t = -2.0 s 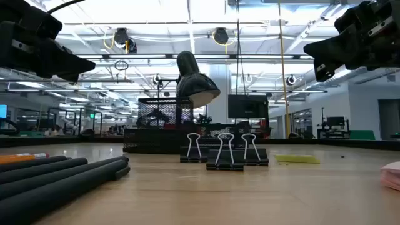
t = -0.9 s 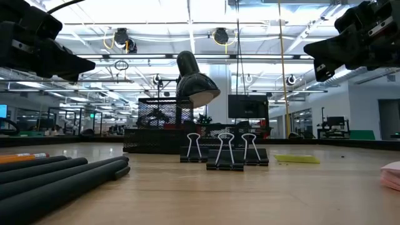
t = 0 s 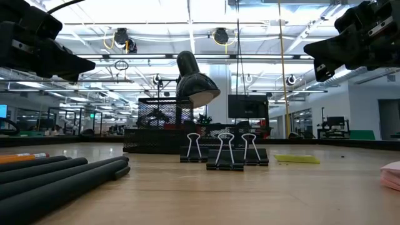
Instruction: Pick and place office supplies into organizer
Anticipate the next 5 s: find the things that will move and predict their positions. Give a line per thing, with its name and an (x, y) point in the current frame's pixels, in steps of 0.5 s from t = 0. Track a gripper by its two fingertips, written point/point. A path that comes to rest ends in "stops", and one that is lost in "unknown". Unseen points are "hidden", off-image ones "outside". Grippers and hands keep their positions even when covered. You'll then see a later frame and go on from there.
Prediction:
robot's left gripper: (95, 65)/(95, 65) (95, 65)/(95, 65) (95, 65)/(95, 65) (95, 65)/(95, 65) (97, 54)/(96, 53) (97, 43)/(97, 43) (97, 40)/(97, 40) (97, 37)/(97, 36) (97, 35)/(97, 35) (97, 36)/(97, 36) (97, 39)/(97, 39)
robot's right gripper: (306, 54)/(306, 54) (306, 54)/(306, 54) (306, 54)/(306, 54) (306, 53)/(306, 53) (306, 49)/(306, 49) (306, 29)/(306, 29) outside (246, 9)/(238, 22) (245, 77)/(242, 84) (251, 105)/(244, 110) (247, 122)/(242, 126)

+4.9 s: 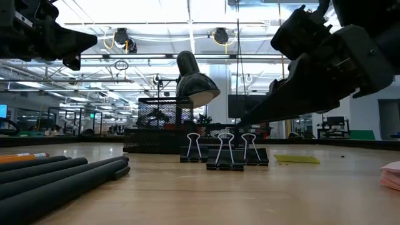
black binder clip: (255, 153) (255, 153) (252, 151) (239, 134) (193, 59) (164, 63) (157, 103) (163, 112) (165, 115) (167, 122) (169, 131)
robot's right gripper: (248, 117)/(242, 122) (241, 139)/(237, 140) (243, 146)/(240, 146) (236, 130)/(236, 130) (192, 16)/(192, 16) (160, 62)/(160, 62) (153, 96)/(153, 96) (159, 107)/(159, 107) (160, 109)/(160, 109) (164, 117)/(164, 117) (168, 123)/(168, 123)

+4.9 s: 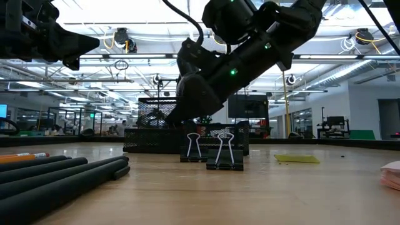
black binder clip: (169, 129) (168, 137) (167, 142) stops
black binder clip: (225, 156) (225, 156) (225, 156) (225, 156) (225, 156) (225, 156) (225, 156) (225, 156) (211, 117) (175, 78) (141, 70)
robot's right gripper: (168, 123)/(168, 123) (167, 123)/(167, 123) (159, 99)/(162, 98) (195, 24)/(194, 38) (211, 117)/(210, 122) (222, 133)/(221, 141) (219, 134)/(217, 141) (218, 148)/(217, 153) (212, 141)/(212, 142) outside (136, 67)/(136, 67)

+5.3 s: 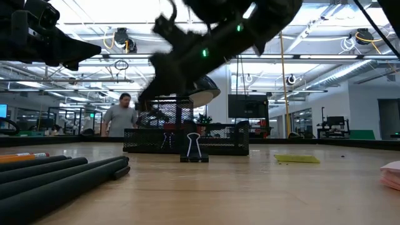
black binder clip: (145, 106) (149, 131) (147, 140) stops
black binder clip: (194, 151) (194, 151) (194, 151) (194, 151) (194, 151) (194, 151) (193, 149) (174, 120) (156, 92) (139, 67) (144, 91)
robot's right gripper: (141, 99)/(141, 99) (150, 127)/(150, 127) (147, 127)/(150, 125) (148, 76)/(151, 75) (174, 76)/(174, 77) (187, 116)/(186, 116) (191, 120)/(190, 120) (186, 141)/(185, 138) (185, 139)/(185, 139) (133, 48)/(133, 48) (138, 108)/(138, 108)

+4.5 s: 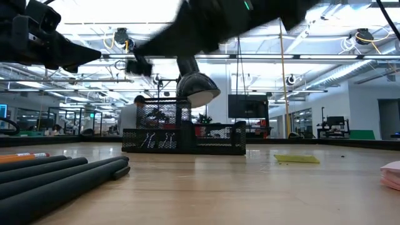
black binder clip: (139, 65) (144, 89) (148, 113) (153, 137) (153, 139) (153, 141) stops
robot's right gripper: (134, 51)/(135, 52) (138, 105)/(138, 105) (145, 118)/(145, 118) (148, 129)/(148, 129) (148, 130)/(149, 129) (146, 128)/(150, 125) (143, 109)/(148, 106) (187, 56)/(189, 59) (266, 99)/(267, 99) (292, 154)/(294, 153) (302, 180)/(301, 177)

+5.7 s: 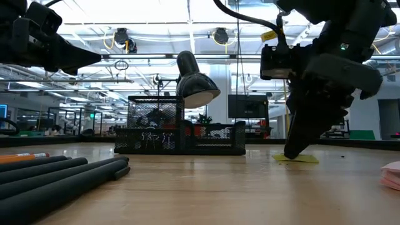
yellow sticky note pad: (296, 158) (286, 157) (276, 155) (266, 154) (250, 143) (234, 132) (198, 108) (164, 110) (153, 141) (149, 154) (149, 154)
robot's right gripper: (285, 160)/(285, 160) (232, 103)/(232, 103) (249, 127)/(252, 132) (265, 171)/(266, 168) (281, 178)/(279, 176) (262, 164)/(261, 163) (188, 93)/(188, 93) (160, 83)/(161, 83) (151, 98)/(151, 97) (132, 151)/(134, 142) (145, 157)/(147, 150)

